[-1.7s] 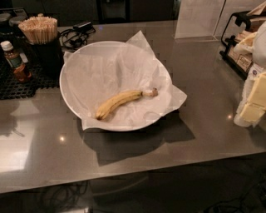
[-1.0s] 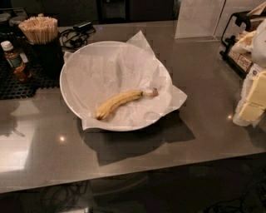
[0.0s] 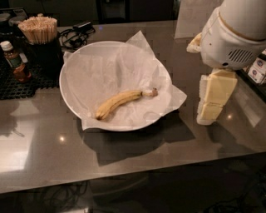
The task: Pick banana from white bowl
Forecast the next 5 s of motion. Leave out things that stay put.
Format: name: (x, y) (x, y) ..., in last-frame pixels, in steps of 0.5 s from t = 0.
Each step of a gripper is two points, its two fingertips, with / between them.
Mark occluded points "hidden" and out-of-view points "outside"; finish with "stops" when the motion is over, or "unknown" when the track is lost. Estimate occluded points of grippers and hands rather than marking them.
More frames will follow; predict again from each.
robot gripper: (205, 122)/(189, 50) (190, 110)/(169, 37) (175, 97)/(149, 25) (163, 91)/(135, 22) (155, 98)/(132, 36) (148, 103)/(130, 46) (143, 105)/(126, 50) (138, 109)/(120, 55) (134, 113)/(116, 61) (130, 113)/(115, 68) (124, 106)/(116, 80)

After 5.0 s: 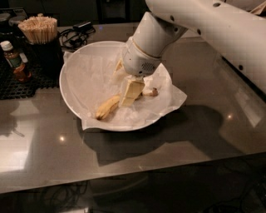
yellow banana: (123, 100) (123, 100) (123, 100) (122, 99) (120, 97) stops
robot gripper: (124, 106)/(116, 80) (121, 101)/(117, 87) (121, 105)/(117, 90) (122, 113)/(115, 92) (124, 119)/(113, 89) (127, 123)/(114, 86) (127, 120)/(117, 85) (126, 119)/(118, 84) (128, 117)/(119, 84) (129, 116)/(121, 85) (129, 116)/(122, 85)

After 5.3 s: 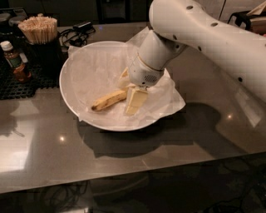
yellow banana: (120, 95) (119, 95) (118, 96) (118, 97) (118, 100) (117, 100) (116, 100) (116, 100) (116, 101) (122, 106) (124, 108)
white paper liner: (123, 82) (123, 84) (123, 85) (122, 88) (122, 91) (121, 92) (121, 92) (121, 92) (121, 92) (125, 94) (126, 94)
robot gripper: (129, 115)/(122, 86) (128, 115)/(122, 88) (127, 116)/(122, 90) (127, 114)/(122, 92) (129, 110)/(124, 96) (128, 110)/(123, 96) (127, 109)/(123, 96) (127, 109)/(123, 96) (128, 110)/(123, 96) (133, 118)/(123, 83) (134, 120)/(123, 80)

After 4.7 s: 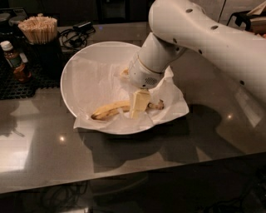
robot gripper: (135, 121)/(123, 79) (134, 119)/(123, 80) (133, 116)/(123, 81) (128, 113)/(120, 87) (127, 112)/(118, 89) (126, 115)/(117, 93) (127, 116)/(118, 96) (128, 118)/(119, 98) (129, 114)/(120, 100) (129, 111)/(121, 103) (128, 112)/(121, 103)

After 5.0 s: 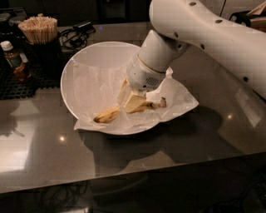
robot gripper: (128, 112)/(121, 103) (129, 112)/(122, 104) (130, 112)/(123, 104) (131, 112)/(124, 105) (130, 112)/(124, 105) (130, 113)/(124, 105) (131, 113)/(124, 106) (132, 114)/(123, 104) (136, 119)/(123, 98) (136, 118)/(123, 99) (136, 117)/(124, 103)

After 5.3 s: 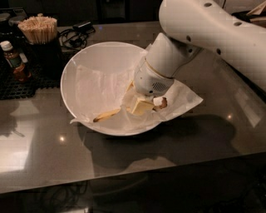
yellow banana: (127, 110) (127, 109) (127, 110) (127, 110) (127, 109) (126, 106) (127, 107) (128, 108) (129, 109) (130, 108) (130, 104)
white paper liner: (131, 97) (130, 97) (130, 97) (130, 97) (130, 97) (127, 97) (127, 98) (127, 97) (128, 97) (127, 92) (126, 83)
robot gripper: (136, 116)/(125, 106) (135, 115)/(125, 106) (135, 115)/(126, 105) (135, 114)/(126, 105) (135, 114)/(126, 105) (137, 115)/(128, 103) (140, 116)/(130, 103) (141, 116)/(132, 103) (141, 116)/(134, 102) (142, 113)/(135, 98) (141, 110)/(135, 92)

